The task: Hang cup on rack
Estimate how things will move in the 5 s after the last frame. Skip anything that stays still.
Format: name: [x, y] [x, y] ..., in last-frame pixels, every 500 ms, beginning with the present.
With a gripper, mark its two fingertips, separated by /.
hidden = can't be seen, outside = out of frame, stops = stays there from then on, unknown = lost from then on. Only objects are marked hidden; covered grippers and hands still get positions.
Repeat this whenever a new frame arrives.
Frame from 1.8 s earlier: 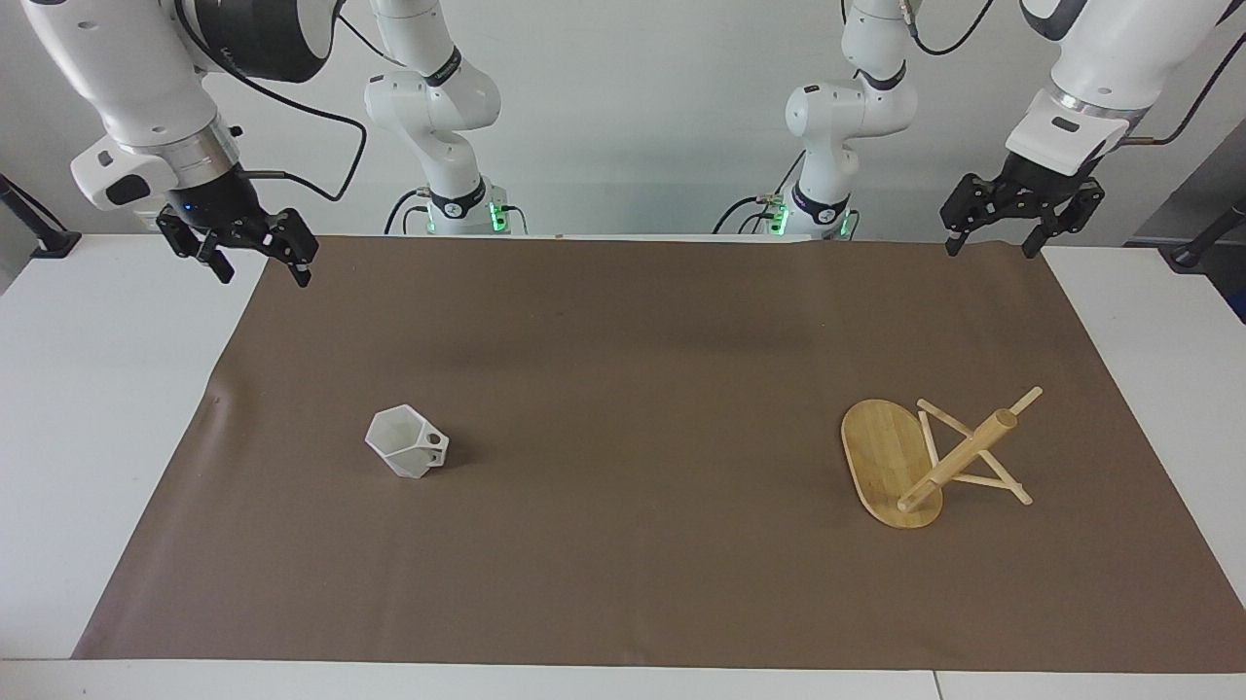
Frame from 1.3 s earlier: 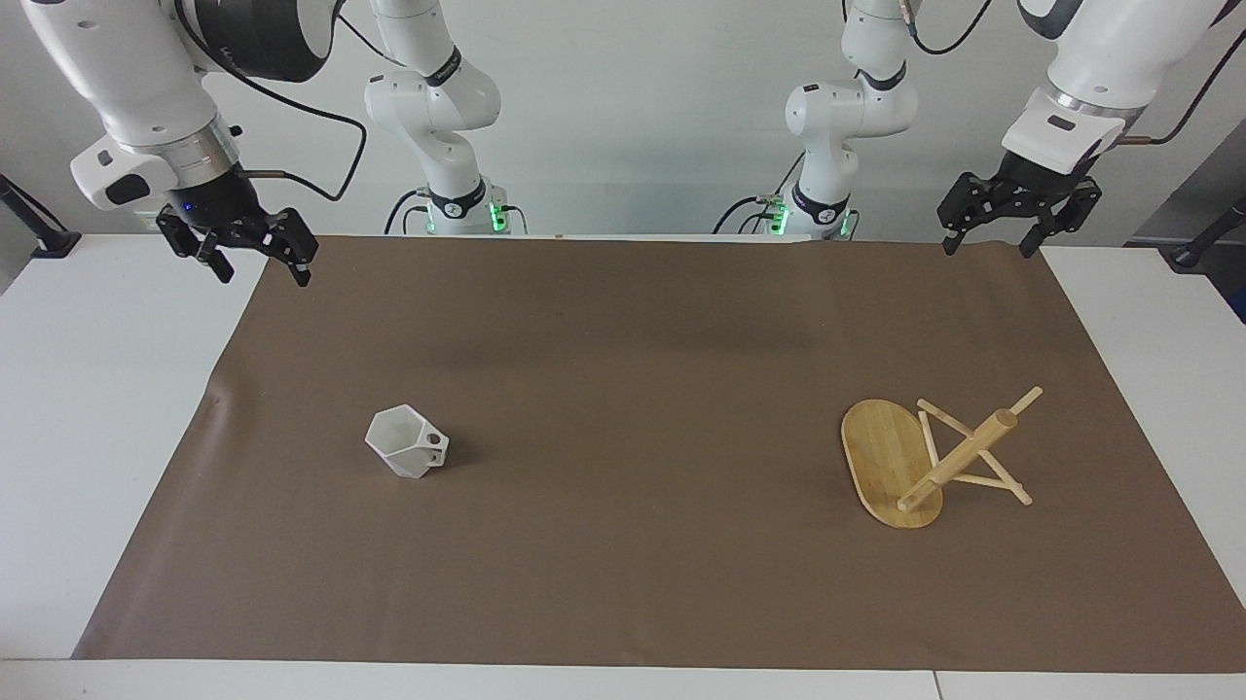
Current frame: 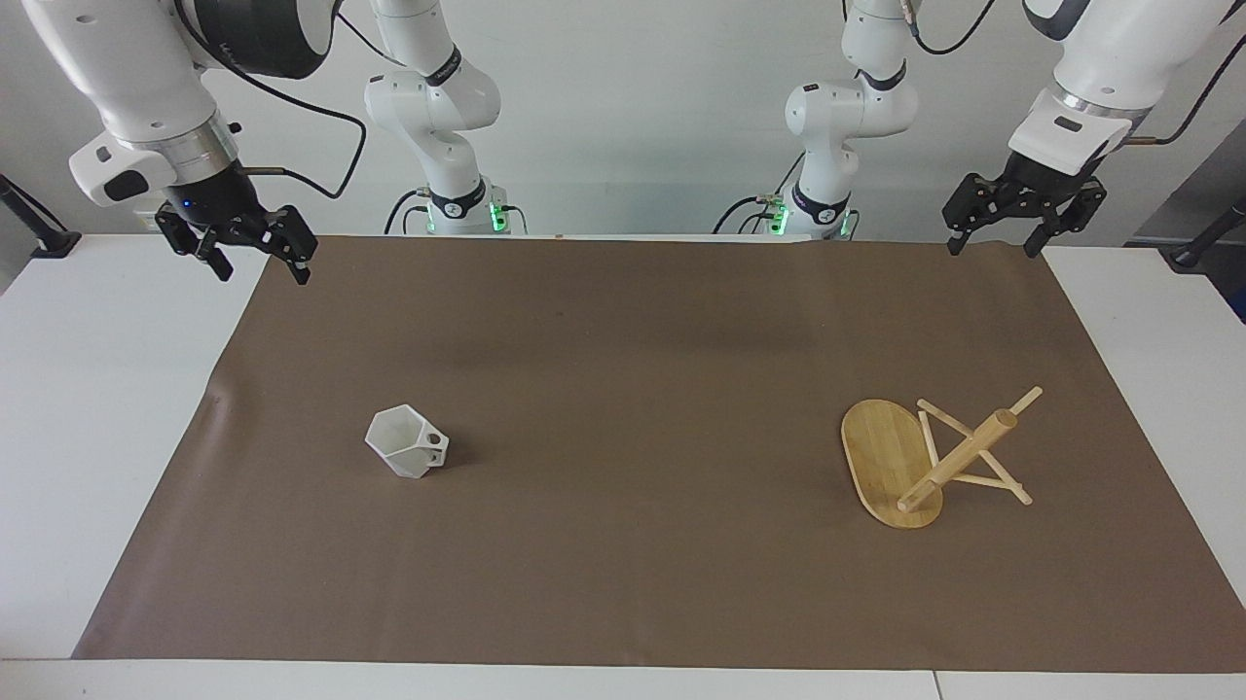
robot's left gripper: [958, 248]/[1029, 249] [957, 248]/[1029, 249] [953, 247]/[1025, 249] [949, 249]/[1019, 247] [935, 248]/[1002, 245] [936, 248]/[1002, 244] [936, 249]/[1003, 246] [934, 250]/[999, 246] [927, 253]/[988, 243] [917, 251]/[977, 241] [915, 252]/[973, 239]
robot's right gripper: [229, 275]/[301, 279] [230, 275]/[302, 279] [231, 276]/[303, 279] [234, 277]/[307, 280] [235, 277]/[307, 280] [220, 281]/[293, 285] [219, 296]/[290, 301] [285, 374]/[348, 375] [318, 430]/[377, 432] [325, 428]/[382, 432] [330, 425]/[385, 432]

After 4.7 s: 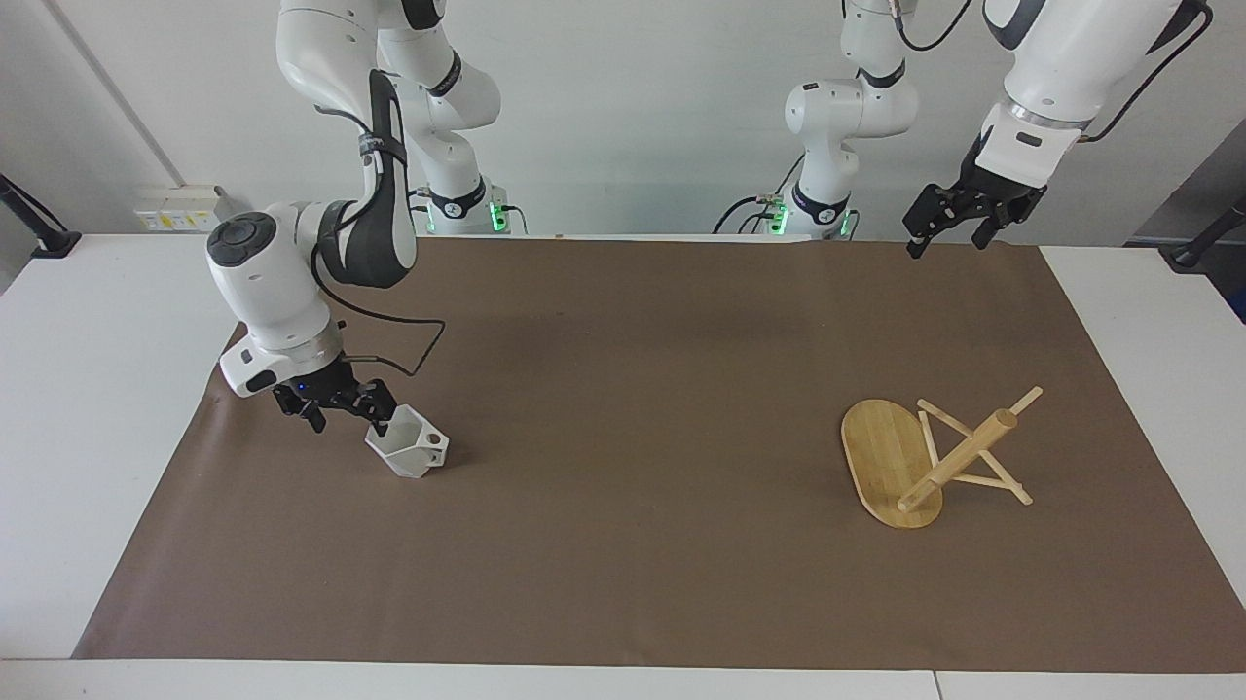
white hexagonal cup: [407, 441] [407, 441] [407, 441] [407, 441] [407, 441] [405, 441] [436, 438] [511, 422] [595, 388] [703, 330] [729, 314]
robot's left gripper: [917, 252]/[975, 240] [914, 250]/[972, 237] [899, 242]/[953, 228] [886, 241]/[935, 224] [887, 245]/[933, 226] [877, 244]/[920, 223] [839, 251]/[864, 220] [822, 265]/[820, 225] [807, 269]/[791, 226] [801, 318]/[781, 268] [812, 354]/[786, 301]
robot's right gripper: [327, 427]/[384, 431] [331, 424]/[385, 433] [335, 425]/[388, 435] [340, 428]/[392, 438] [356, 435]/[380, 440] [364, 437]/[373, 439] [381, 439]/[383, 440] [483, 419]/[485, 419] [616, 364]/[618, 363] [681, 330]/[683, 329] [689, 324]/[691, 323]

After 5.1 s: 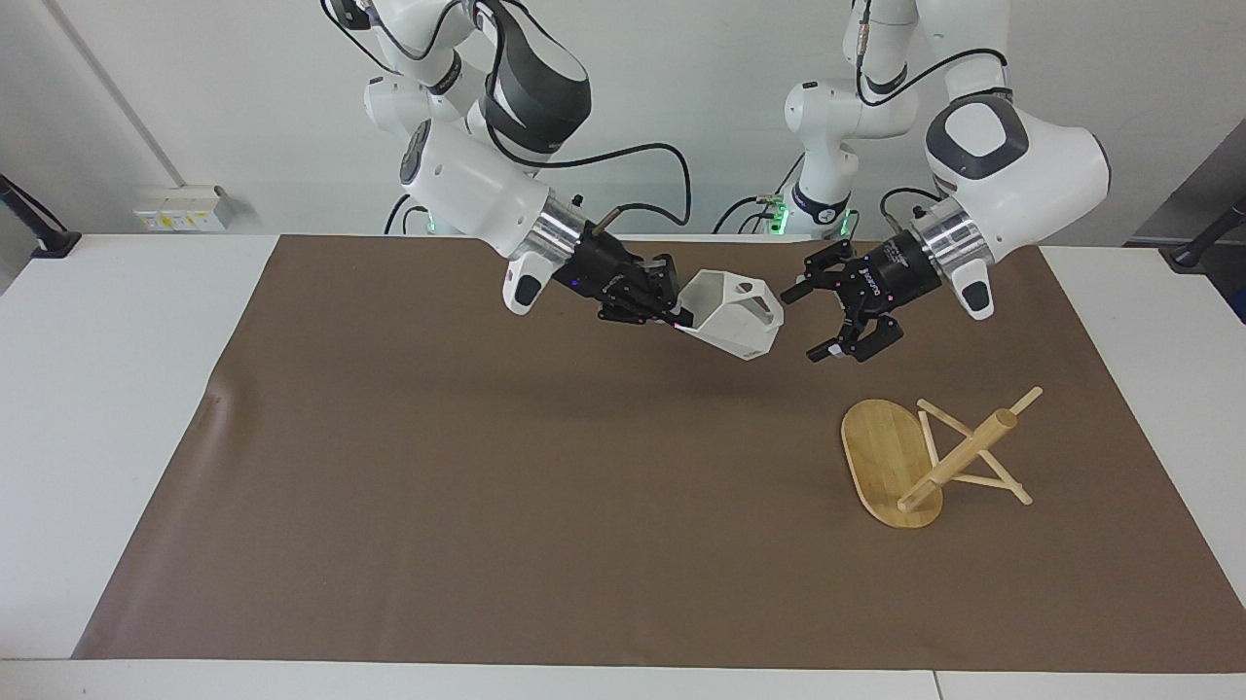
white hexagonal cup: [730, 313] [736, 309] [737, 310] [734, 311] [735, 311] [730, 310] [736, 319] [765, 347] [800, 385] [827, 405] [857, 404]
robot's left gripper: [810, 354]/[783, 300] [786, 357]/[761, 304] [781, 359]/[757, 306] [767, 352]/[751, 312] [765, 350]/[752, 313] [763, 349]/[749, 311] [777, 356]/[760, 317] [825, 377]/[794, 339] [840, 396]/[805, 364] [868, 400]/[829, 371] [892, 394]/[851, 367]
robot's right gripper: [691, 323]/[692, 322] [695, 320]/[697, 319] [695, 320]/[697, 319] [692, 325]/[694, 324] [690, 325]/[701, 319] [663, 328]/[701, 305] [496, 308]/[547, 287] [384, 300]/[452, 294] [295, 301]/[368, 300] [257, 299]/[330, 299] [251, 269]/[325, 269]

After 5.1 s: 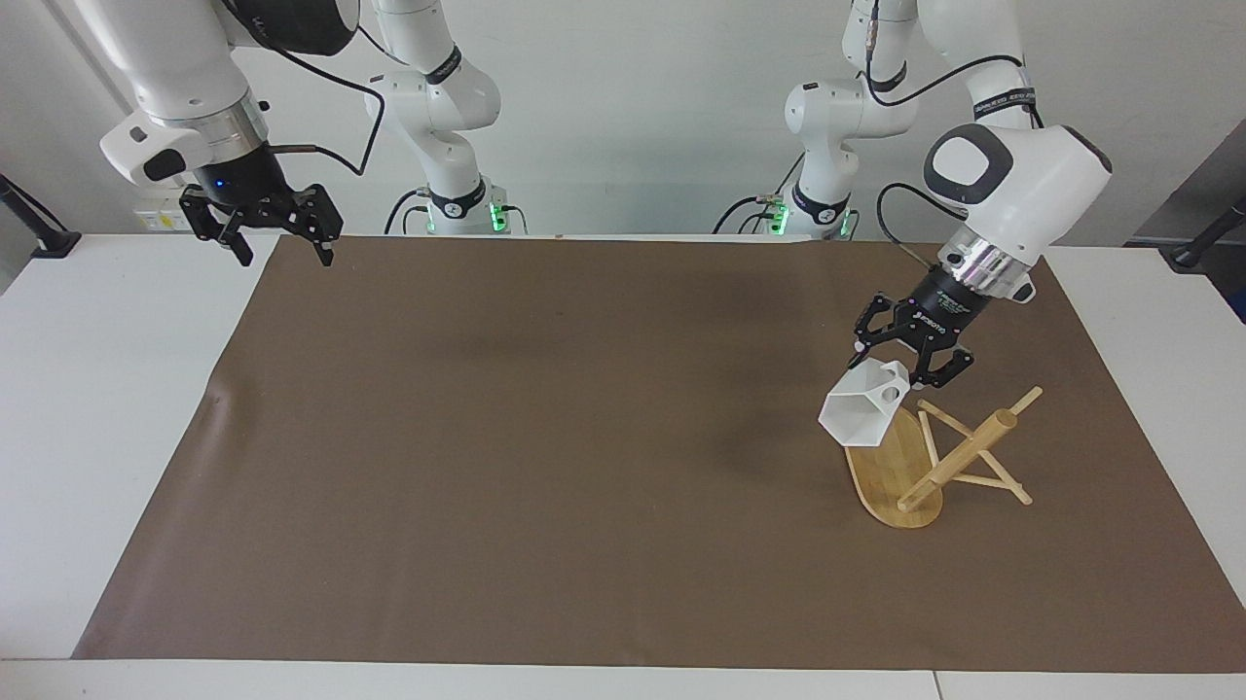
white hexagonal cup: [864, 402] [867, 403] [894, 416] [898, 420] [909, 427] [919, 432] [925, 435] [931, 445] stops
robot's left gripper: [895, 394]/[855, 367] [910, 399]/[868, 374] [919, 405]/[876, 381] [921, 407]/[877, 385] [928, 412]/[885, 393] [936, 415]/[893, 399] [943, 419]/[899, 405] [956, 419]/[897, 400] [976, 414]/[912, 393] [977, 390]/[912, 363] [980, 357]/[923, 320]

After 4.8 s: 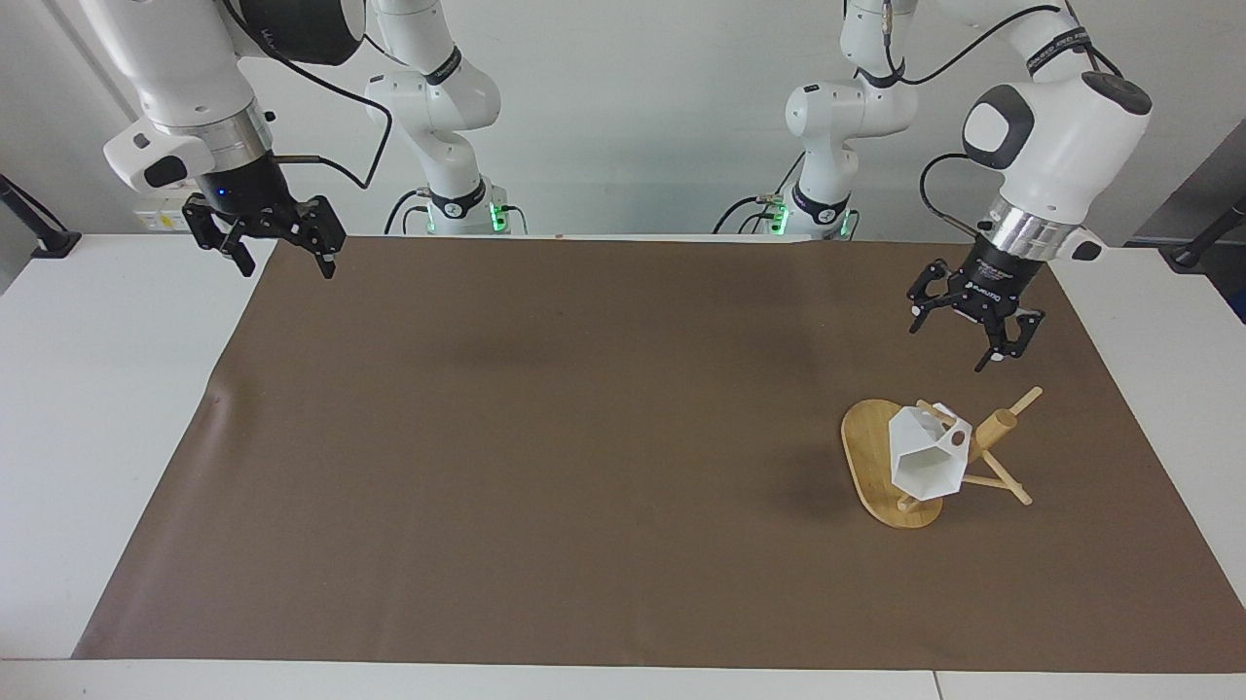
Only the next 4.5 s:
robot's left gripper: [979, 367]/[918, 333] [982, 342]/[936, 301] [989, 323]/[973, 285] [984, 303]/[1019, 279] [986, 278]/[1047, 266] [978, 277]/[1045, 271] [977, 277]/[1043, 271] [985, 256]/[1053, 252] [964, 263]/[1033, 262] [968, 263]/[1036, 261]

